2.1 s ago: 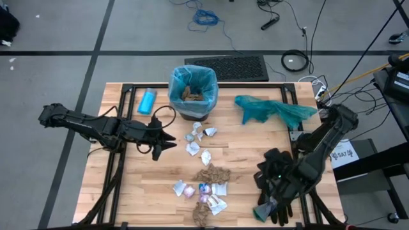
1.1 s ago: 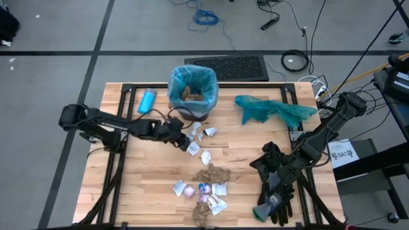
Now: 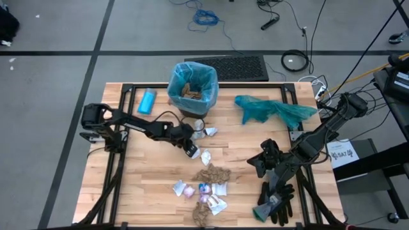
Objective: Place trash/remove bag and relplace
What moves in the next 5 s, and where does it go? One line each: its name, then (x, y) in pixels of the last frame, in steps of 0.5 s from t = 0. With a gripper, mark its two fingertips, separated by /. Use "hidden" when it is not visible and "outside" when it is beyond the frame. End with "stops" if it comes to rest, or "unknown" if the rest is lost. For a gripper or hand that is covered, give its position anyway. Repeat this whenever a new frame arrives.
crumpled white paper: (194, 152) (197, 159) (197, 159) (198, 158) (199, 157) (200, 161) (203, 161) (208, 136) (208, 114) (199, 90) (194, 83)
robot's left gripper: (193, 146)/(193, 146) (199, 154)/(199, 154) (199, 152)/(200, 156) (198, 153)/(199, 160) (197, 153)/(198, 160) (200, 160)/(200, 160) (204, 160)/(204, 160) (211, 131)/(211, 131) (207, 113)/(207, 113) (194, 84)/(194, 84) (187, 72)/(191, 76)
robot's right gripper: (247, 161)/(247, 161) (247, 161)/(247, 161) (247, 161)/(247, 161) (247, 161)/(247, 161) (246, 162)/(246, 162) (246, 162)/(246, 162) (246, 162)/(246, 162) (250, 167)/(250, 167) (249, 164)/(249, 164) (248, 151)/(248, 151) (247, 139)/(247, 139)

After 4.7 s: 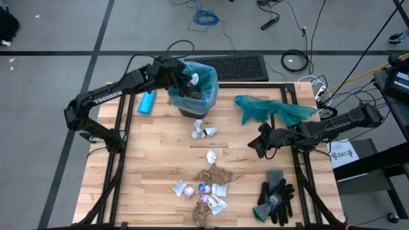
crumpled white paper: (194, 79) (194, 86) (194, 89) (194, 88) (194, 87) (194, 87) (194, 86) (194, 86) (194, 86) (194, 86) hidden
small grey-blue paper wad: (195, 135) (195, 135) (195, 135) (195, 135) hidden hidden hidden hidden hidden hidden (204, 79)
robot's left gripper: (190, 77)/(191, 78) (188, 76)/(192, 80) (191, 100)/(196, 103) (203, 125)/(209, 129) (203, 139)/(211, 144) (193, 131)/(202, 136) (191, 130)/(200, 136) (192, 135)/(198, 138) (204, 146)/(205, 146) (216, 115)/(216, 116) (204, 85)/(205, 86)

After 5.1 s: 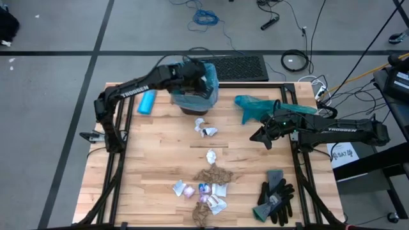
small grey-blue paper wad: (204, 79) hidden hidden (197, 86) stops
white and black crumpled paper: (210, 132) (210, 132) (210, 132) hidden (210, 132) (210, 132) (210, 132) (210, 132) (212, 132) (215, 132) (218, 134)
robot's left gripper: (200, 83)/(201, 84) (186, 77)/(194, 82) (190, 88)/(200, 93) (195, 114)/(205, 119) (193, 132)/(203, 137) (192, 126)/(200, 130) (191, 123)/(199, 127) (192, 121)/(200, 125) (191, 125)/(200, 129) (196, 128)/(202, 130) (208, 143)/(208, 143)

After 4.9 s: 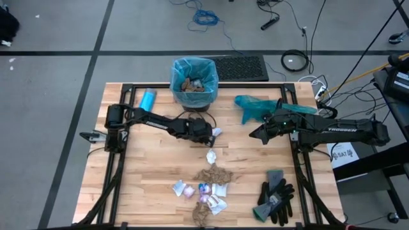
trash bin with blue liner: (194, 84) (194, 84) (194, 84) (194, 84) (194, 84) (194, 85) (194, 89) (193, 99) (195, 120) (197, 128) (197, 127)
twisted white paper scrap: hidden hidden (215, 80) (203, 73) (194, 84) hidden hidden hidden hidden hidden hidden
white and black crumpled paper: (216, 132) (226, 141) (235, 150) stops
robot's left gripper: (204, 138)/(204, 138) (217, 136)/(217, 136) (209, 96)/(209, 96) (193, 76)/(193, 76) (188, 80)/(190, 82) (191, 94)/(191, 99) (189, 94)/(189, 97) (192, 112)/(192, 112) (196, 139)/(196, 139) (202, 140)/(204, 144) (202, 137)/(205, 144)

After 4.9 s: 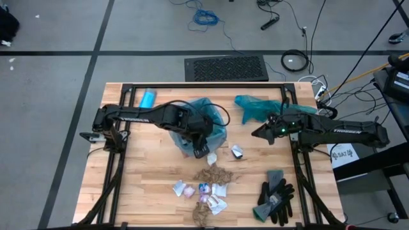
robot's left gripper: (201, 137)/(204, 144) (201, 134)/(204, 141) (194, 130)/(198, 138) (168, 139)/(174, 145) (173, 175)/(177, 180) (169, 185)/(173, 191) (169, 183)/(172, 187) (171, 193)/(171, 199) (173, 191)/(172, 199) (176, 188)/(175, 195) (179, 183)/(179, 190)
robot's right gripper: (251, 134)/(251, 134) (250, 131)/(250, 131) (251, 133)/(251, 133) (255, 131)/(255, 131) (253, 140)/(253, 140) (258, 164)/(258, 164) (239, 173)/(239, 172) (232, 183)/(233, 177) (219, 184)/(220, 177) (219, 179)/(220, 176) (224, 182)/(224, 182)

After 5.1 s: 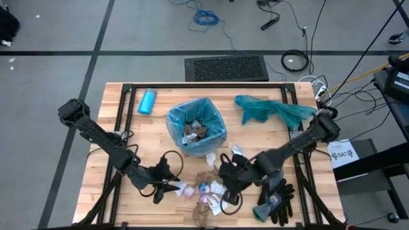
large crumpled brown paper: (218, 174) (197, 139) (195, 116) (197, 123) (199, 127) (202, 128) stops
robot's left gripper: (180, 182)/(179, 189) (181, 179)/(181, 187) (182, 179)/(181, 186) (183, 176)/(183, 183) (186, 165)/(187, 172) (182, 176)/(179, 183) (173, 174)/(170, 181) (180, 181)/(178, 188) (188, 185)/(187, 193) (191, 188)/(191, 195) (190, 191)/(190, 191)
robot's right gripper: (223, 182)/(223, 182) (203, 151)/(203, 151) (196, 120)/(197, 119) (199, 123)/(204, 116) (209, 135)/(213, 129) (239, 171)/(242, 166) (252, 195)/(257, 191) (251, 198)/(256, 194) (263, 207)/(268, 202) (276, 217)/(280, 212) (279, 218)/(283, 212)

